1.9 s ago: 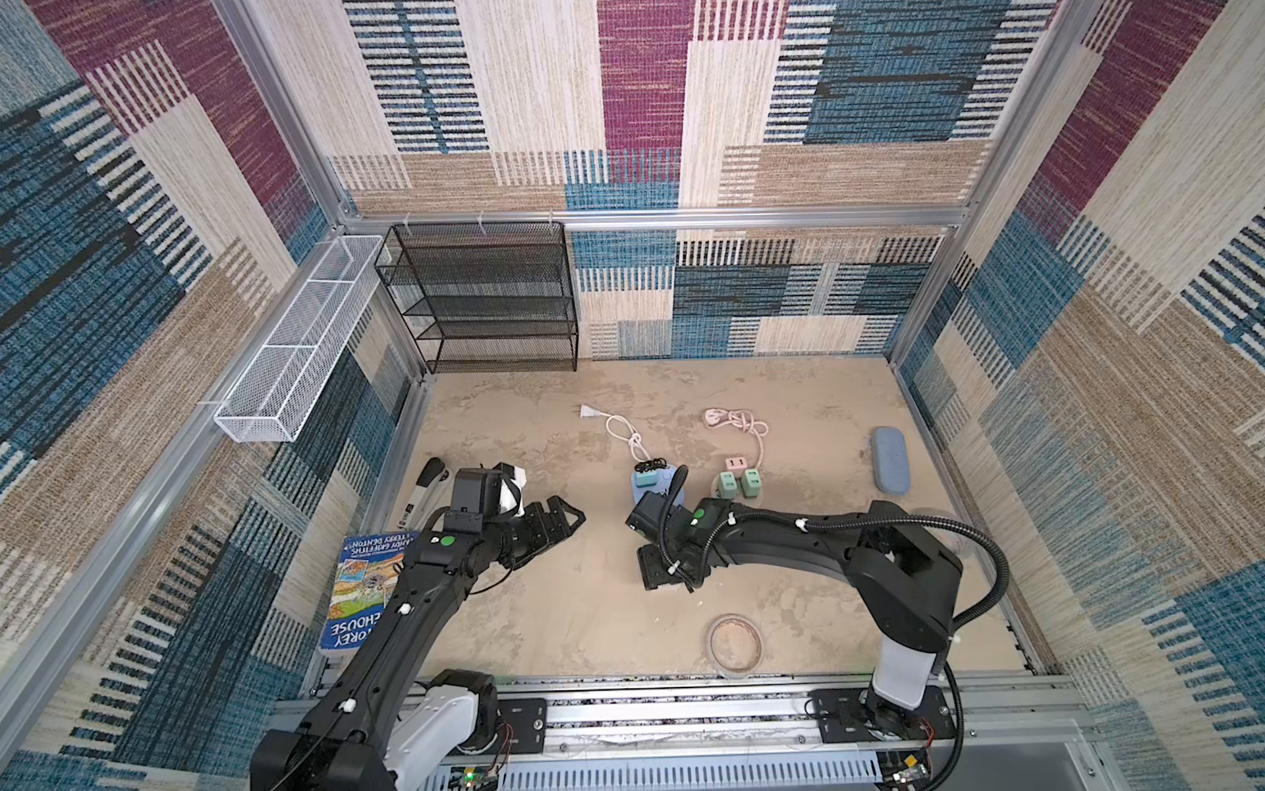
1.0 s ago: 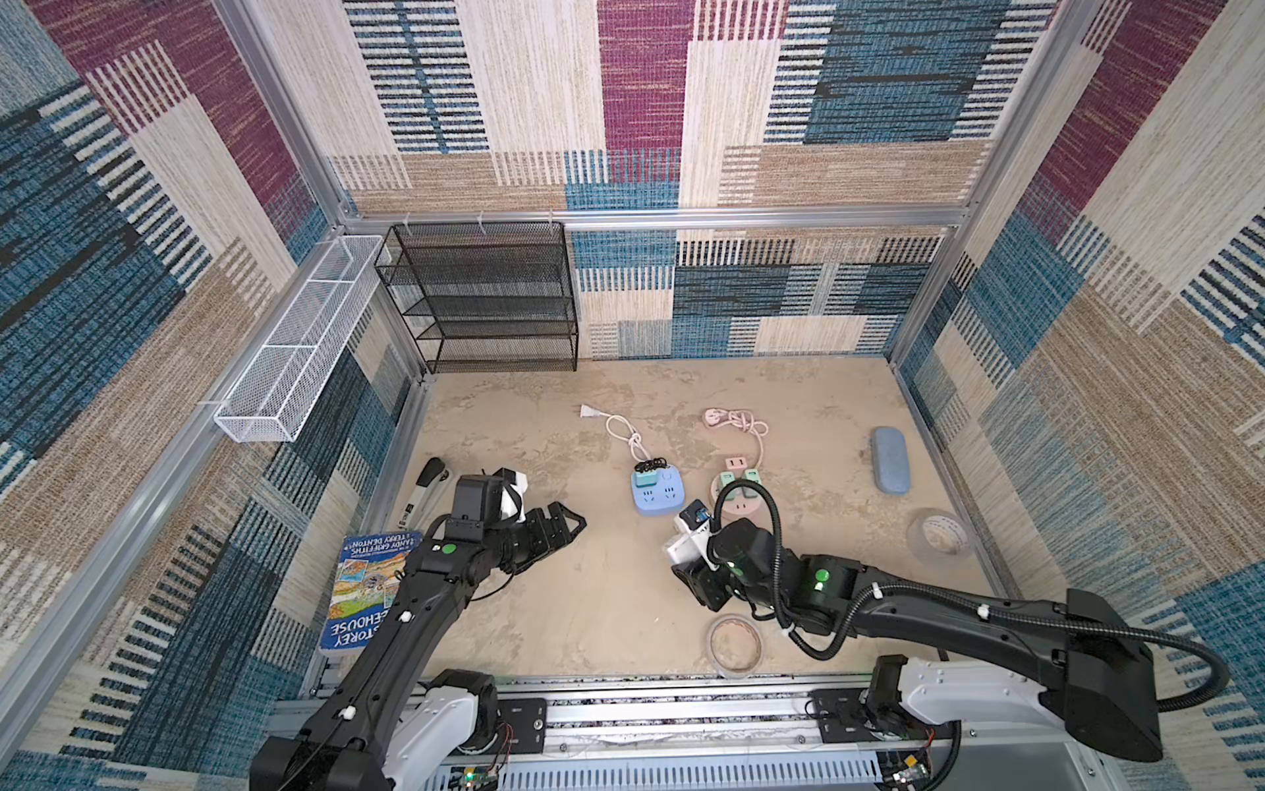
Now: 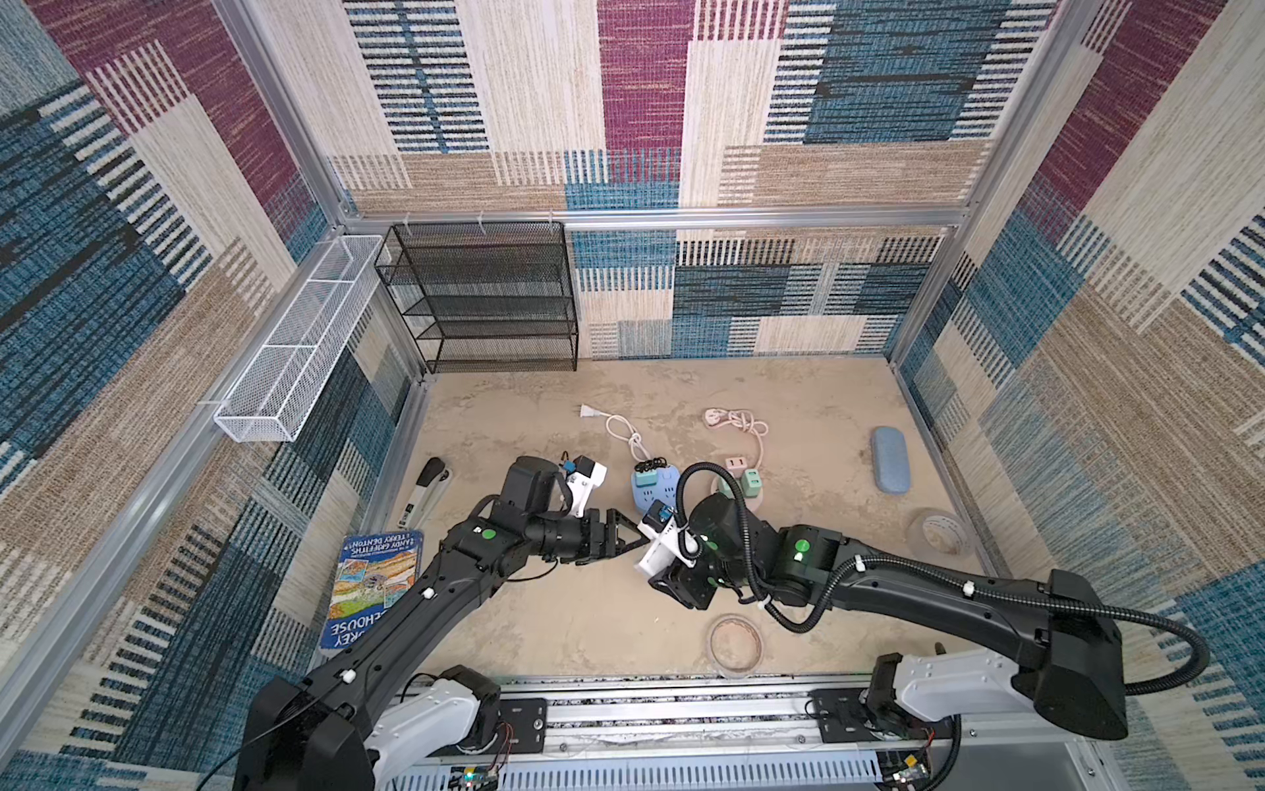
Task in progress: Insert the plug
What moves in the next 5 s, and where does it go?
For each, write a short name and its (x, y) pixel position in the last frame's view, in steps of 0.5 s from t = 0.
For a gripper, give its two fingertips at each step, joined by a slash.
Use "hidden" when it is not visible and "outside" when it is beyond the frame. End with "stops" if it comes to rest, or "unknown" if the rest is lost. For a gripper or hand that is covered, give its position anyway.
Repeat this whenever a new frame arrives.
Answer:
white plug adapter: (656, 560) (651, 555) (649, 554) (650, 553) (649, 546) (645, 513) (656, 477) (663, 469) stops
robot's left gripper: (624, 545)/(648, 538) (635, 549)/(656, 544) (640, 551)/(655, 547) (645, 549)/(656, 546) (642, 539)/(653, 536) (628, 508)/(637, 502) (647, 475)/(649, 465) (654, 469)/(654, 460) stops
robot's right gripper: (651, 582)/(666, 556) (646, 574)/(661, 548) (647, 577)/(662, 550) (647, 576)/(662, 549) (645, 570)/(668, 535) (670, 495)/(693, 486) (687, 478)/(695, 482) (684, 469)/(690, 475) (674, 457)/(679, 463) stops

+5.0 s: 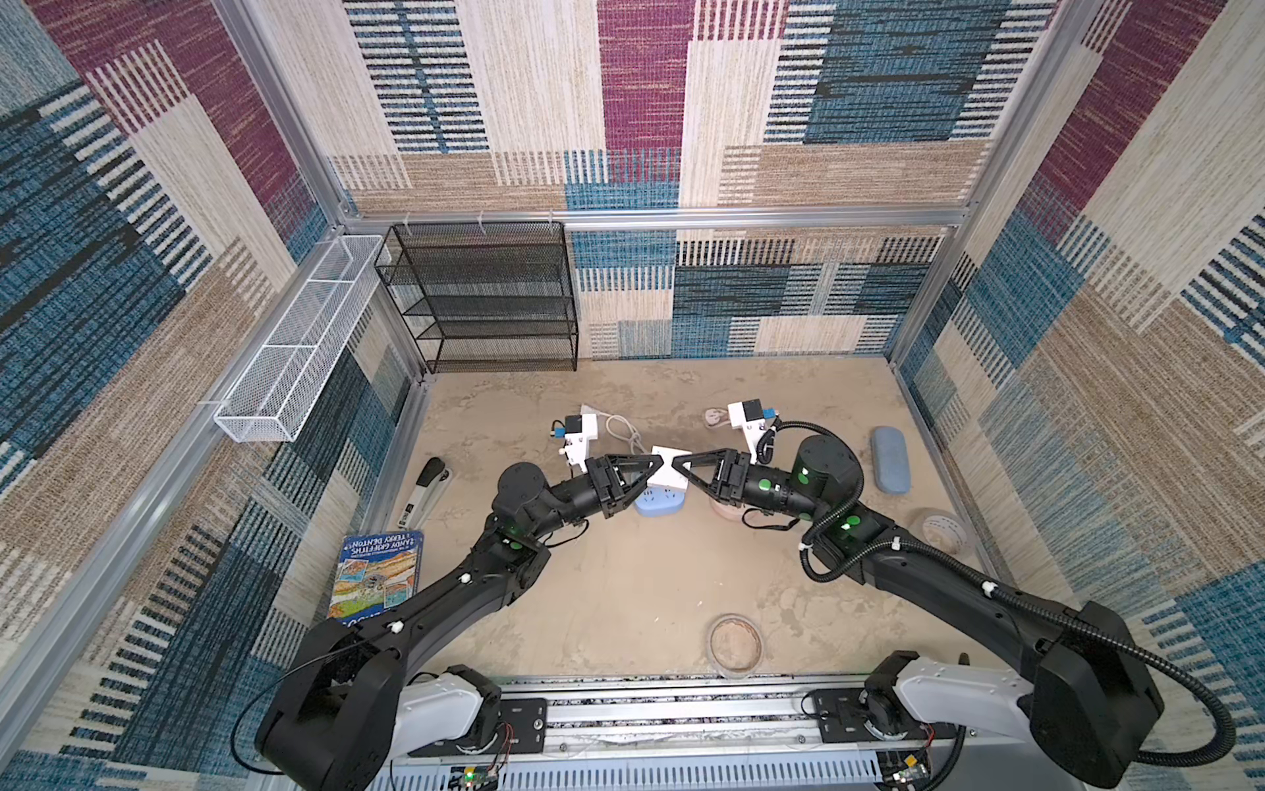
white plug adapter: (668, 469) (670, 463) (670, 442) (685, 451) (691, 471) (685, 479) (681, 485) (678, 486) (673, 486) (663, 480) (651, 471)
blue power strip: (658, 488) (658, 488) (658, 488) (658, 488) (658, 488) (658, 488) (658, 488) (658, 490) (653, 490) (644, 483) (633, 473)
robot's left gripper: (660, 467)/(661, 460) (662, 463)/(663, 457) (565, 479)/(611, 463) (536, 510)/(589, 501) (541, 516)/(589, 507) (545, 516)/(592, 509) stops
robot's right gripper: (673, 463)/(677, 467) (670, 461)/(673, 465) (668, 440)/(679, 442) (683, 450)/(699, 450) (684, 470)/(700, 468) (676, 472)/(691, 470) (670, 483)/(685, 480) (670, 485)/(685, 482) (665, 484)/(679, 481) (657, 484)/(672, 480) (646, 480)/(660, 475)

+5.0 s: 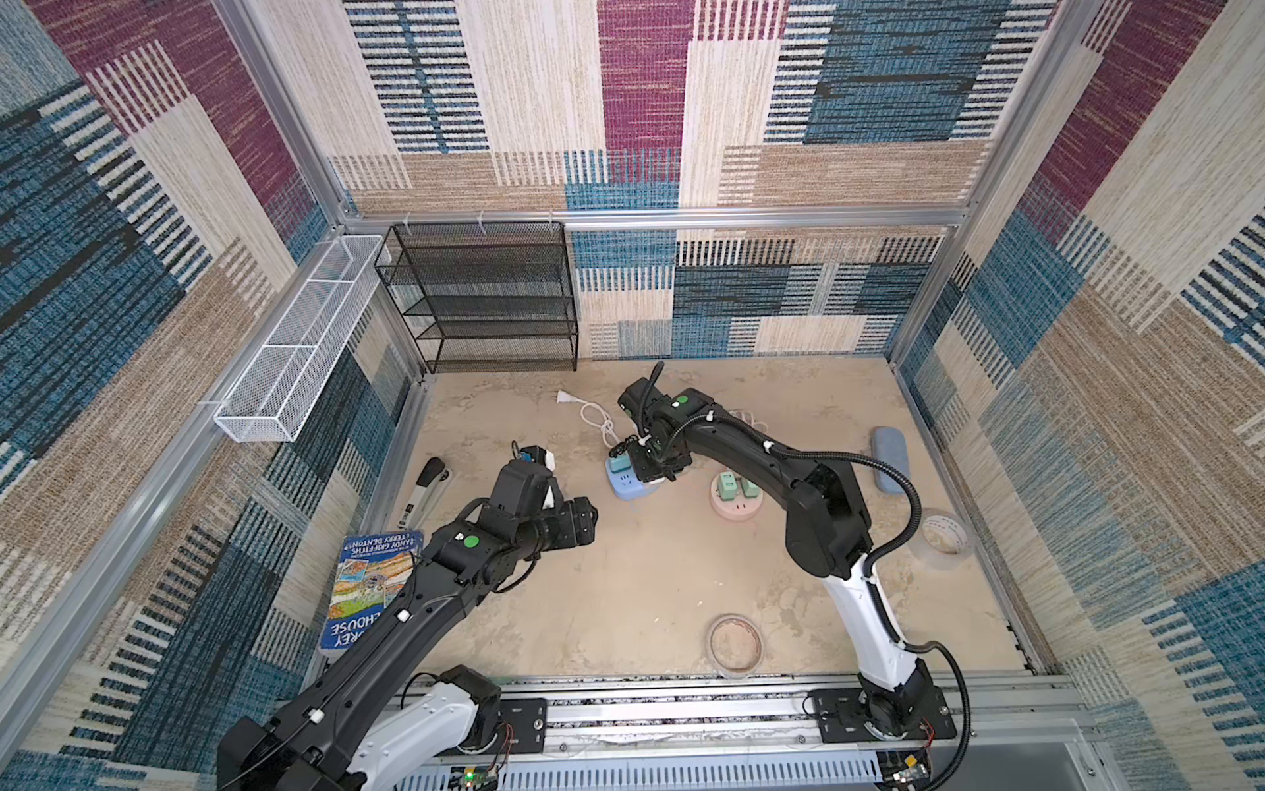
white plug adapter: (650, 471) (665, 487) (699, 528) (694, 522) (692, 522) (682, 511) (657, 484) (647, 475) stops
blue power strip: (632, 473) (647, 490) (682, 534) (676, 530) (676, 530) (666, 519) (642, 492) (633, 483) stops
robot's left gripper: (552, 520)/(596, 514) (563, 522)/(603, 515) (571, 530)/(610, 523) (584, 528)/(623, 522) (598, 519)/(636, 513) (595, 516)/(634, 511) (586, 511)/(627, 507) stops
robot's right gripper: (645, 480)/(660, 475) (660, 495)/(675, 490) (697, 536)/(713, 531) (687, 531)/(702, 525) (686, 534)/(701, 527) (686, 540)/(700, 534) (655, 504)/(670, 502) (631, 485)/(659, 482) stops

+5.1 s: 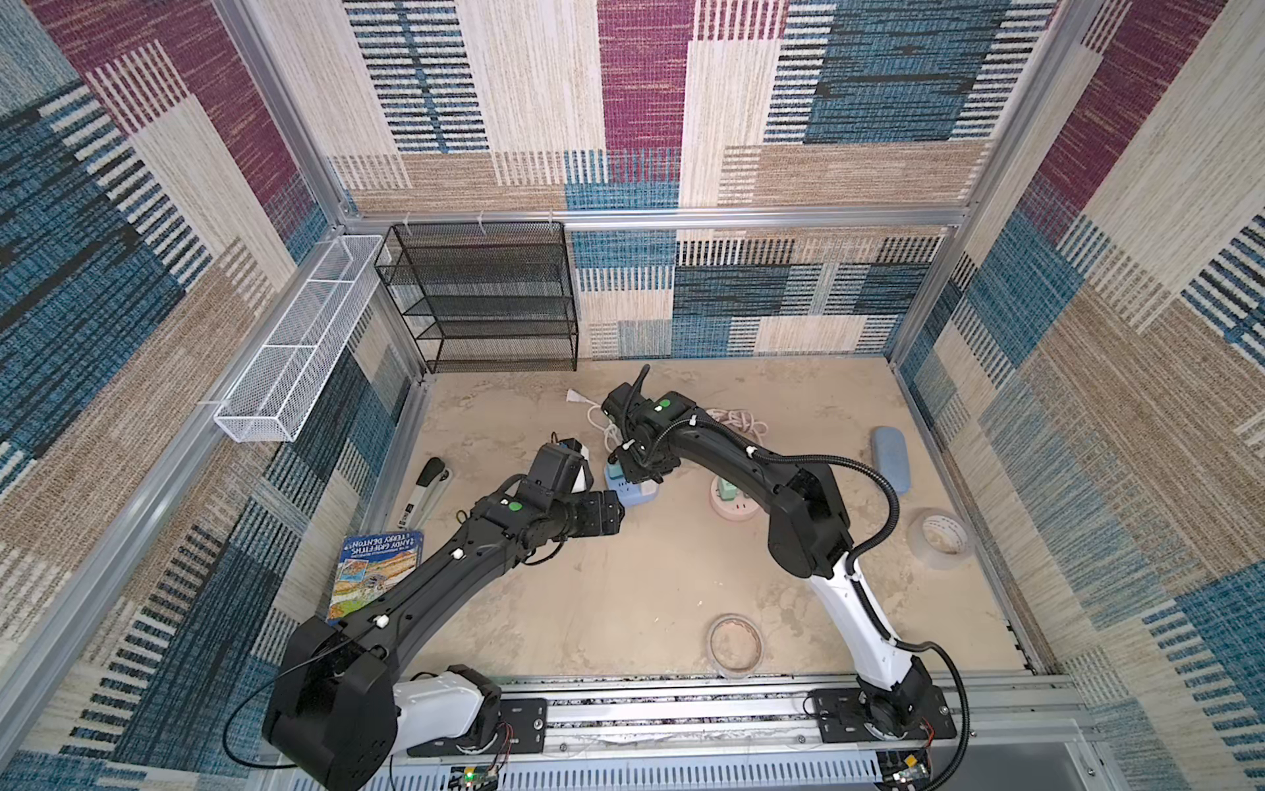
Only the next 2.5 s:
robot's left gripper: (582, 516)/(624, 512) (582, 510)/(625, 506) (533, 477)/(587, 474) (486, 465)/(540, 463) (465, 485)/(517, 481) (455, 485)/(505, 475)
robot's right gripper: (639, 480)/(653, 475) (633, 472)/(660, 465) (716, 480)/(768, 469) (755, 470)/(809, 463) (767, 465)/(823, 458) (813, 478)/(867, 482)

